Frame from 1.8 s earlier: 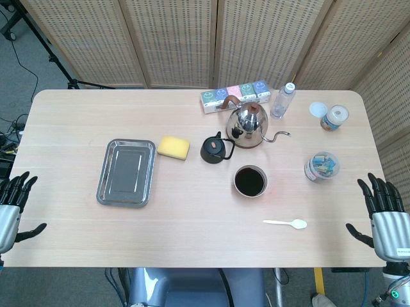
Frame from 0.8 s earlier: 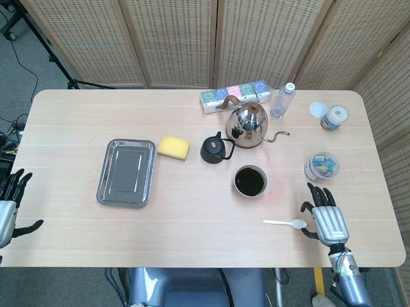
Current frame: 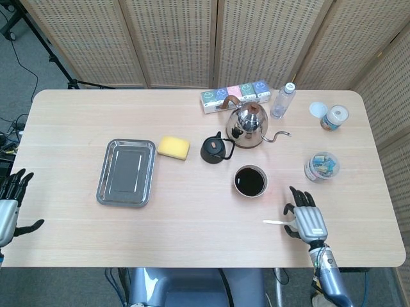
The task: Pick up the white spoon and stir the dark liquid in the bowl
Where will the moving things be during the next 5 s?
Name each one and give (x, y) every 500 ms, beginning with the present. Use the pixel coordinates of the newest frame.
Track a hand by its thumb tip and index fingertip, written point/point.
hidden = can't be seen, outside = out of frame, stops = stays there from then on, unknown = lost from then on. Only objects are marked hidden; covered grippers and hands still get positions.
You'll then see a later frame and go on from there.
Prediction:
white plastic spoon: (287, 223) (287, 223) (287, 223) (287, 223) (287, 223) (287, 223) (287, 223) (287, 217) (281, 202) (265, 187) (251, 181)
right hand: (284, 226)/(284, 214) (279, 225)/(279, 215) (276, 224)/(276, 217) (274, 223)/(274, 218) (271, 223)/(270, 219) (271, 223)/(270, 220) (271, 223)/(271, 220) (274, 219)/(273, 215) (270, 206)/(269, 201) (258, 190)/(256, 185) (243, 184)/(241, 179)

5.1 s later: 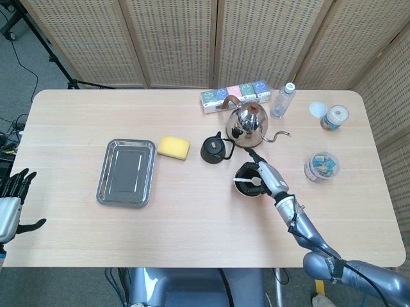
white plastic spoon: (249, 180) (242, 181) (240, 180) (247, 177) (250, 178) (245, 180) (249, 175) (251, 175) (251, 175) (257, 172) (255, 179)
right hand: (241, 183)/(238, 178) (236, 182)/(233, 177) (233, 181)/(231, 175) (242, 177)/(240, 171) (245, 179)/(244, 172) (240, 180)/(238, 175) (244, 176)/(243, 169) (247, 176)/(246, 170) (247, 175)/(246, 170) (253, 173)/(253, 167) (251, 180)/(249, 174)

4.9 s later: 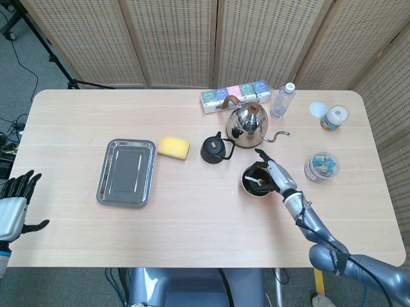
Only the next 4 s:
white plastic spoon: (255, 181) (255, 171) (259, 185) (250, 176) (260, 180) (261, 177) (261, 177) (250, 183) (249, 183)
left hand: (49, 221)/(41, 174) (48, 220)/(40, 173) (50, 221)/(42, 175) (49, 221)/(41, 174) (51, 222)/(43, 175) (51, 222)/(43, 175) (51, 223)/(44, 176) (51, 224)/(44, 177) (44, 221)/(32, 175)
right hand: (250, 182)/(249, 176) (251, 171)/(250, 166) (258, 187)/(256, 182) (247, 177)/(247, 170) (258, 182)/(258, 176) (259, 179)/(259, 173) (262, 180)/(260, 168) (268, 188)/(272, 150) (318, 203)/(318, 160)

